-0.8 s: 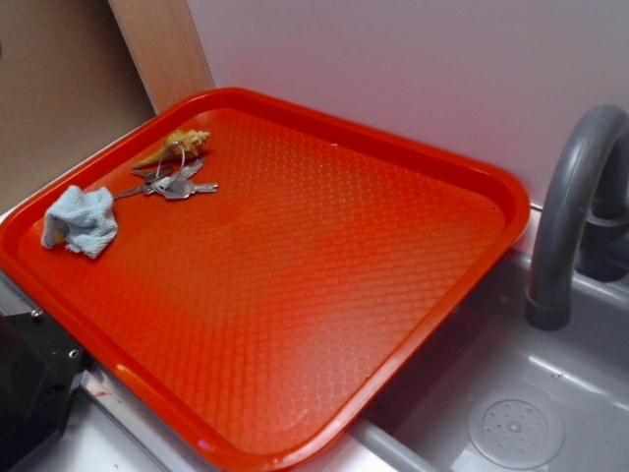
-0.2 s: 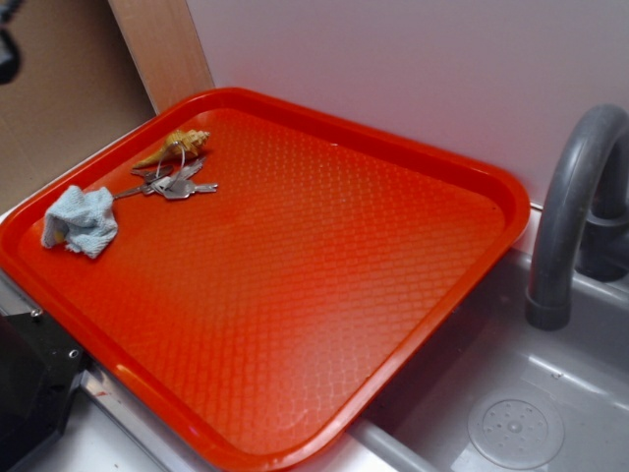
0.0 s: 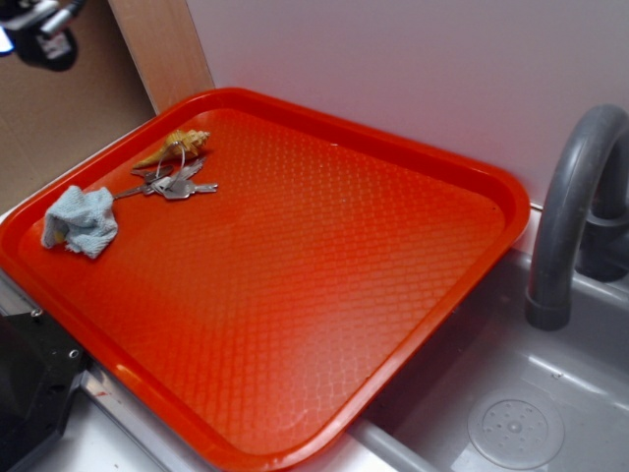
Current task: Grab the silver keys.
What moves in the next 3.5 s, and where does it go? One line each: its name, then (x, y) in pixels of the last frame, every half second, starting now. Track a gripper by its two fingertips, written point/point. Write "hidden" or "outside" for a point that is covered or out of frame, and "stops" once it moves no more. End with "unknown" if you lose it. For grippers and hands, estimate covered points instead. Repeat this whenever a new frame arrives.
silver keys on a ring: (171, 181) (171, 181) (171, 181) (171, 181) (171, 181) (175, 181) (190, 176) (202, 97)
robot's right gripper: outside/(46, 61) (34, 84)/(102, 79) (90, 115)/(157, 99) (142, 152)/(204, 139) (151, 173)/(207, 165) (175, 177)/(197, 175) (178, 150)/(194, 151) (182, 28)/(193, 31)

